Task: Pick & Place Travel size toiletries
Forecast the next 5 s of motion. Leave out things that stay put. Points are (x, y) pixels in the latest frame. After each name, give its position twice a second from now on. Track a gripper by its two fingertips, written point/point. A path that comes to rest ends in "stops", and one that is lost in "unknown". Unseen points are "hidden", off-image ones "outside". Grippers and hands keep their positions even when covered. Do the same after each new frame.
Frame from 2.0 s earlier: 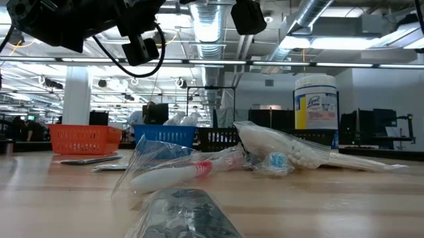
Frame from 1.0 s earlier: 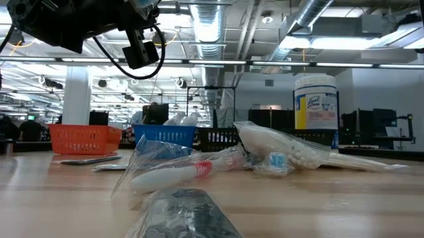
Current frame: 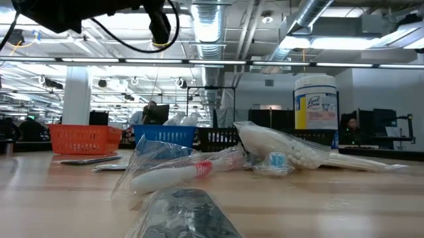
wrapped white and blue toothbrush: hidden hidden hidden hidden (187, 2) (189, 5) (191, 8) (194, 14) (197, 24) (200, 34) (204, 68)
robot's left gripper: outside outside outside outside outside outside outside outside outside (171, 11)/outside (168, 5)/outside
robot's right gripper: outside outside outside outside outside outside outside outside outside (198, 28)/(198, 29) (223, 87)/(224, 88)

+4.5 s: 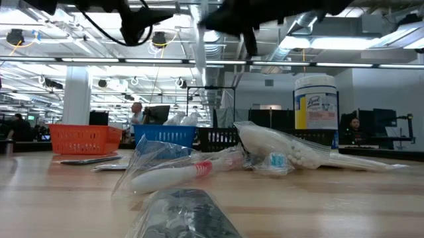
wrapped white and blue toothbrush: (200, 34) (204, 68) (209, 102) (212, 130) hidden hidden hidden hidden hidden hidden hidden
robot's left gripper: (171, 11)/outside (168, 5)/outside (168, 6)/outside (167, 6)/outside (167, 6)/outside (167, 5)/outside (167, 5)/outside (169, 8)/outside (194, 19)/outside (208, 5)/outside (220, 59)/(230, 33)
robot's right gripper: (198, 28)/(198, 29) (223, 87)/(224, 88) (210, 121)/(210, 121) (205, 124)/(210, 125) (201, 88)/(216, 93) (172, 16)/(180, 35) outside outside outside/(248, 1) (273, 8)/(264, 16) outside/(287, 12)

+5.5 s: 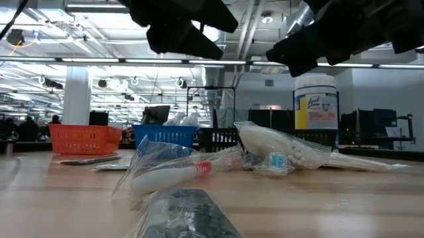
wrapped white and pink toothbrush: (185, 171) (185, 171) (180, 171) (160, 113) (115, 36) hidden hidden (89, 52) hidden hidden (123, 8)
bag of cotton swabs: (305, 149) (305, 149) (305, 149) (312, 150) stops
wrapped blue-bristled toothbrush: (275, 164) (275, 164) (275, 164) (286, 165) (291, 165) stops
robot's left gripper: (220, 52)/(231, 27) (191, 92)/(207, 72) (209, 166)/(227, 165) (188, 163)/(189, 163) (170, 23)/(170, 22) outside outside (102, 54)/(101, 53) outside outside outside
robot's right gripper: (274, 50)/(267, 56) (255, 63)/(250, 65) (253, 66)/(248, 68) (265, 56)/(258, 60) (272, 35)/(264, 42) outside outside outside/(179, 20) outside outside outside

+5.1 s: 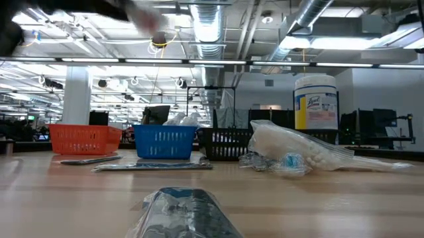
wrapped white and pink toothbrush: (123, 8) (127, 8) hidden hidden hidden hidden hidden hidden (183, 6) (184, 9) (217, 19)
robot's left gripper: (136, 13)/(135, 15) (124, 2)/(123, 4) outside outside outside outside outside outside outside outside outside
robot's right gripper: outside outside outside outside outside outside outside outside outside outside (193, 9)/(193, 10)

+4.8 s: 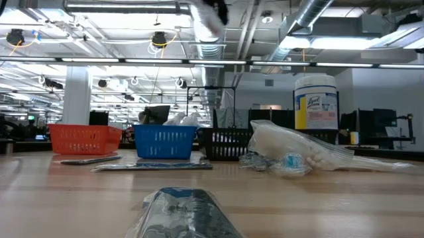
wrapped white and pink toothbrush: (203, 8) (237, 34) (226, 75) (218, 112) (218, 121) (217, 127) stops
wrapped black comb: (90, 160) (90, 160) (90, 160) (90, 160) (90, 160) (90, 160) (90, 160) (90, 160) (90, 160) (90, 160) (69, 164)
robot's left gripper: outside outside outside outside outside outside outside (122, 44)/(114, 27) (98, 109)/(94, 106) (116, 140)/(116, 140) (86, 164)/(86, 165)
robot's right gripper: outside (216, 26)/(217, 27) (213, 70)/(213, 71) (206, 106)/(206, 107) (209, 117)/(211, 118) (196, 81)/(210, 91) outside/(242, 17) outside/(268, 18) (212, 48)/(219, 80) (201, 54)/(205, 82) (205, 56)/(206, 81)

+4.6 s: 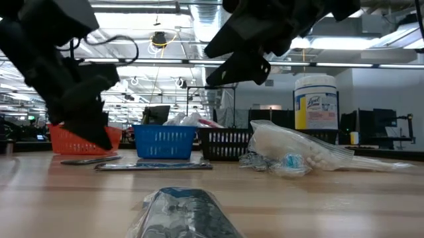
wrapped black comb: (90, 160) (64, 165) (38, 170) (38, 170) (38, 170) (43, 170) (55, 168) stops
wrapped black comb: (152, 167) (152, 167) (152, 167) (152, 167) (152, 167) (154, 167) (160, 169) stops
robot's left gripper: (112, 147)/(112, 147) (68, 161)/(68, 161) (69, 98)/(69, 98) outside outside outside outside (3, 99)/outside (33, 131)/outside (35, 163)/outside (19, 176)/(5, 182)
robot's right gripper: (205, 55)/(207, 82) (204, 58)/(206, 81) (191, 32)/(190, 57) (108, 103)/(109, 103) (45, 131)/(45, 131) (70, 168)/(71, 168) (69, 173)/(69, 173) (66, 125)/(66, 125) (111, 15)/(111, 15) (128, 14)/(132, 35) (119, 40)/(130, 65)

